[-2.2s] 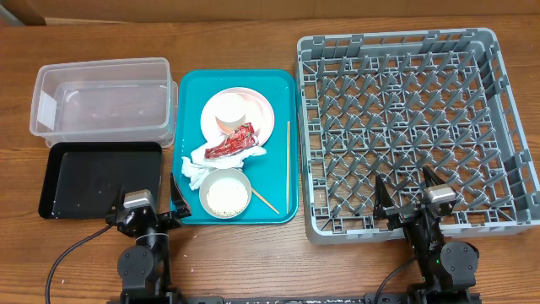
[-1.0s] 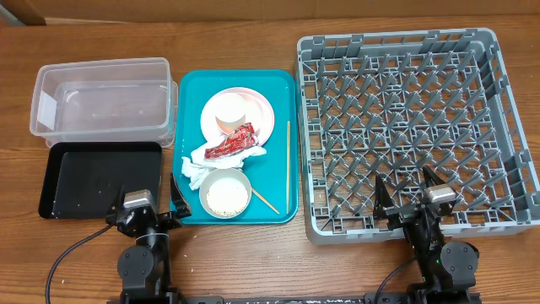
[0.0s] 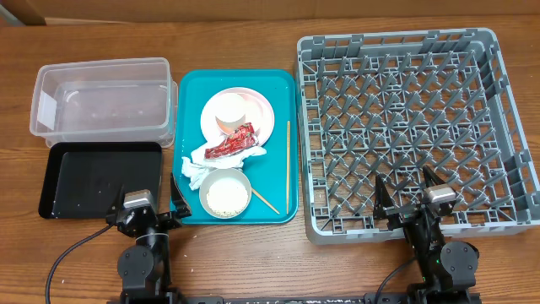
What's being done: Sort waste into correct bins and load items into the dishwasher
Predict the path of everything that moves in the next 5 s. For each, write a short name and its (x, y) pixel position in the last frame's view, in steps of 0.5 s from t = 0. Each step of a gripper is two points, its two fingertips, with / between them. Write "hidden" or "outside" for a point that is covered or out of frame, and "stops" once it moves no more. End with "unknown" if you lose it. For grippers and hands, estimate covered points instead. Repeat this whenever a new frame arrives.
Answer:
robot's left gripper: (126, 184)/(171, 175) (168, 179)/(208, 185) (173, 188)/(213, 191) (190, 178)/(222, 169) (192, 178)/(203, 175) (176, 173)/(206, 165) (189, 180)/(215, 171) (219, 191)/(241, 188) (234, 188)/(249, 188) (240, 186)/(253, 186) (243, 194)/(256, 193)

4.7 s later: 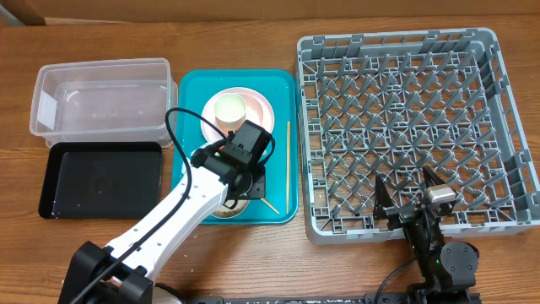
robot's left gripper: (241, 187)/(253, 187) (245, 196)/(255, 196) (241, 198)/(257, 198) (230, 162)/(255, 163) (205, 165)/(235, 163) (195, 170)/(225, 165) (190, 174)/(220, 166) (182, 178)/(208, 163) (171, 183)/(197, 165) (167, 180)/(200, 156) (178, 189)/(205, 167)

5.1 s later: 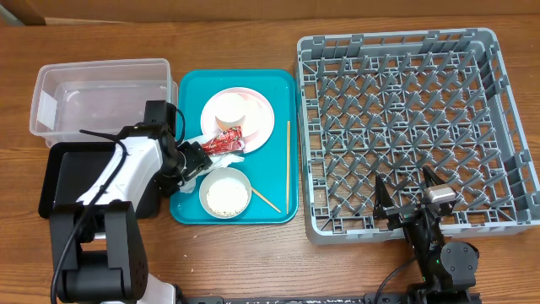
crumpled white napkin: (208, 163) (207, 163) (205, 162) (205, 163) (202, 163) (183, 147) (148, 123) (134, 103) (126, 92) (123, 96) (121, 99)
red snack wrapper: (222, 143) (223, 144) (220, 145) (222, 149) (225, 154) (225, 158) (207, 163) stops
robot's left gripper: (179, 187)/(205, 166) (187, 187)/(208, 171) (198, 180)/(198, 180) (192, 180)/(192, 180) (187, 175)/(187, 175) (163, 159)/(163, 159) (118, 125)/(119, 125) (95, 89)/(96, 88) (90, 108)/(117, 85) (145, 124)/(156, 113) (192, 148)/(192, 148)

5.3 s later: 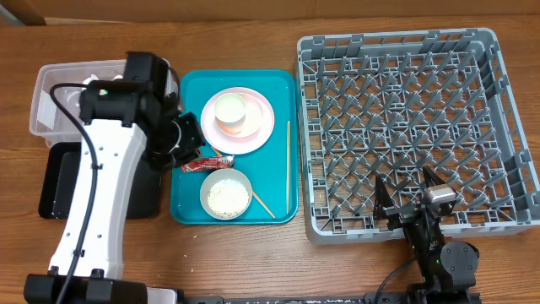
red snack wrapper: (207, 163) (207, 163) (207, 163) (207, 163) (207, 163) (207, 163) (207, 163) (207, 163) (207, 165) (205, 168) (187, 136)
robot's left gripper: (200, 156)/(200, 156) (191, 174)/(214, 157) (200, 175)/(212, 161) (196, 175)/(206, 160) (194, 174)/(205, 159) (195, 179)/(206, 165) (195, 179)/(206, 164) (196, 176)/(207, 161) (201, 171)/(203, 169) (198, 170)/(198, 170) (177, 136)/(177, 136)

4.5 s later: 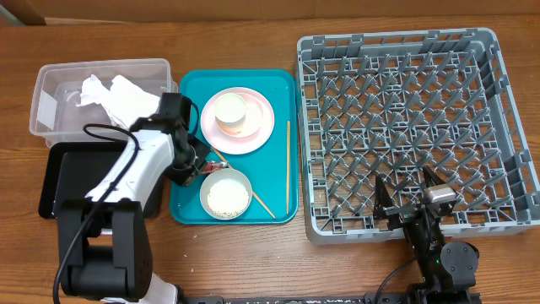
red snack wrapper: (205, 168) (187, 136) (148, 99) (99, 89) (99, 97) (102, 110) (109, 131) stops
robot's left gripper: (198, 170)/(198, 170) (177, 136)/(177, 136) (132, 102)/(132, 102) (91, 95)/(91, 95) (78, 95)/(78, 95) (93, 110)/(99, 98) (112, 110)/(117, 100) (191, 148)/(196, 145) (257, 175)/(257, 175) (277, 177)/(278, 177) (276, 183)/(276, 183)

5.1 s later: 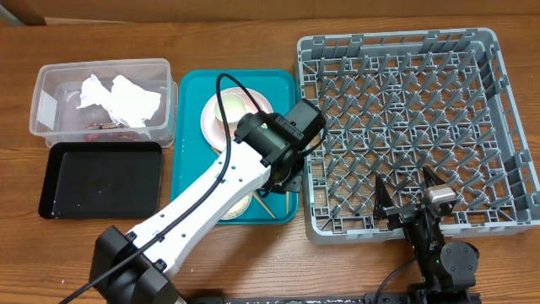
grey bowl of rice: (226, 194) (226, 194) (226, 194) (226, 194) (226, 194) (226, 194) (224, 196) (204, 181) (171, 168) (127, 171) (123, 166)
robot's left gripper: (276, 184)/(277, 184) (274, 185)/(279, 186) (272, 184)/(280, 185) (268, 187)/(278, 188) (246, 185)/(260, 184) (244, 197)/(255, 196) (248, 199)/(249, 199) (239, 190)/(239, 190) (194, 157)/(194, 157) (142, 152)/(142, 152) (124, 150)/(124, 149)

